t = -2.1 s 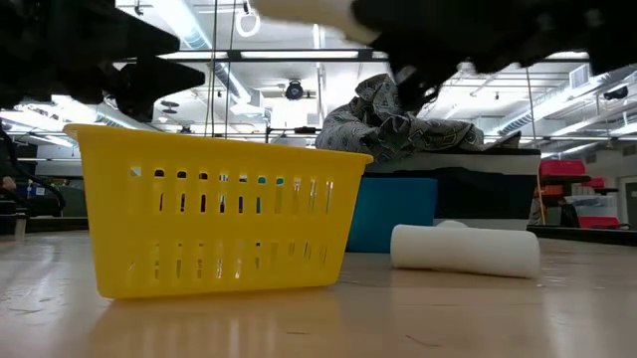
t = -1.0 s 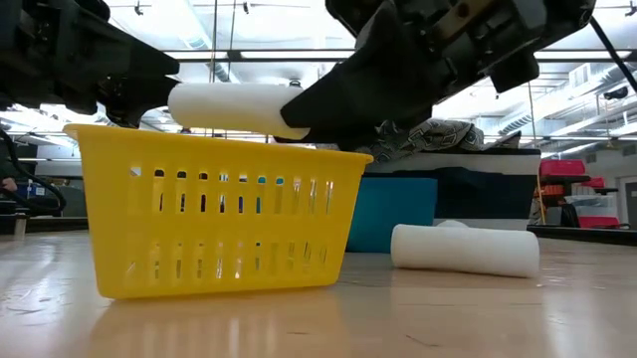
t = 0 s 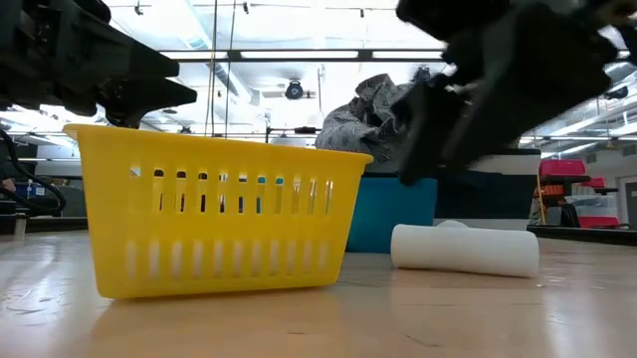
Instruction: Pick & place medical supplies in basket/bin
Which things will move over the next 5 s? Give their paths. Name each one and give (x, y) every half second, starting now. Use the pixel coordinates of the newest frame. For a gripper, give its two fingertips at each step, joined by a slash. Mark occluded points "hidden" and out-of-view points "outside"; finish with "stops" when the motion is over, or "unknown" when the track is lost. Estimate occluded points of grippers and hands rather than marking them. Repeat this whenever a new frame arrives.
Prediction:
white gauze roll: (465, 251) (465, 251) (467, 249) (472, 245) (453, 162) hidden (307, 4) (254, 100) (219, 164) hidden hidden
robot's right gripper: (443, 139)/(399, 159) (475, 200)/(440, 205) (482, 256)/(448, 248) (475, 252)/(470, 251) (445, 178)/(439, 178) outside outside (204, 97)/(205, 103) (214, 104)/(215, 132) (287, 96)/(276, 118) (498, 188)/(456, 180)

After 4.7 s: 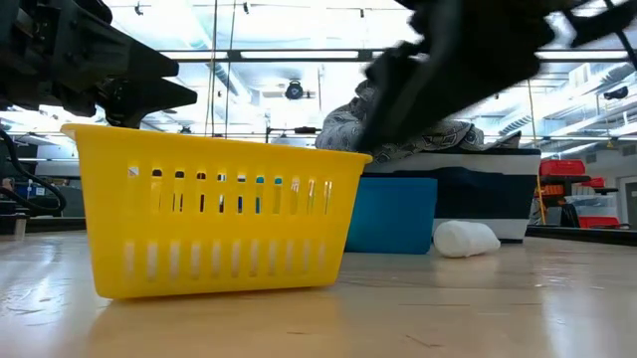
white gauze roll: (225, 259) (225, 259) (225, 259) (225, 259) (225, 259) (225, 259) (225, 259) (230, 256) (238, 251) (242, 247) (236, 255)
white gauze roll: (466, 239) (466, 239) (466, 238) (478, 237) (490, 188) (497, 64) hidden hidden (237, 149) (244, 153) hidden
yellow plastic basket: (217, 212) (217, 212) (217, 212) (217, 212) (217, 212) (217, 212) (217, 212) (223, 208) (232, 202) (235, 198) (223, 208)
robot's right gripper: (383, 114)/(353, 128) (504, 197)/(464, 186) (502, 221)/(467, 208) (500, 245)/(473, 233) (539, 246)/(532, 244) (525, 158)/(513, 159) outside outside (217, 120)/(218, 125) (238, 156)/(240, 167) (212, 107)/(220, 139)

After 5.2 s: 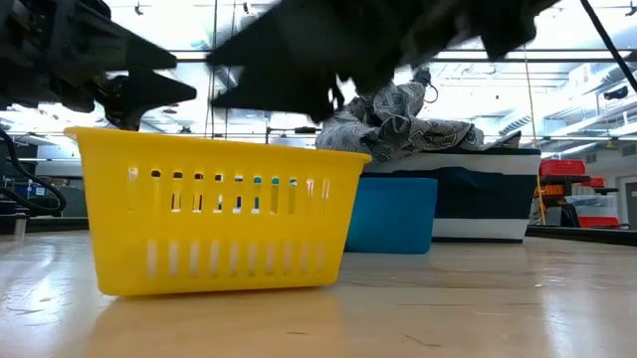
robot's left gripper: (195, 91)/(177, 60) (154, 39)/outside outside outside outside outside (140, 23)/outside (152, 39)/outside (155, 44)/(102, 4) (162, 49)/(113, 11) (168, 52)/(126, 18)
robot's right gripper: (207, 35)/(213, 84) outside outside outside outside outside outside outside (590, 26)/(538, 56) (544, 48)/(509, 70) (538, 51)/(505, 73)

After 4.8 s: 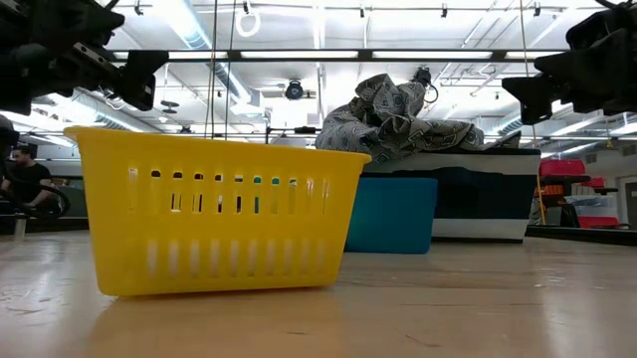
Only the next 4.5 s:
robot's left gripper: (168, 54)/(125, 20) (148, 25)/outside (179, 58)/(156, 30) (181, 62)/(162, 35) stops
robot's right gripper: (539, 51)/(506, 73) (538, 51)/(505, 74) (523, 61)/(498, 83) stops

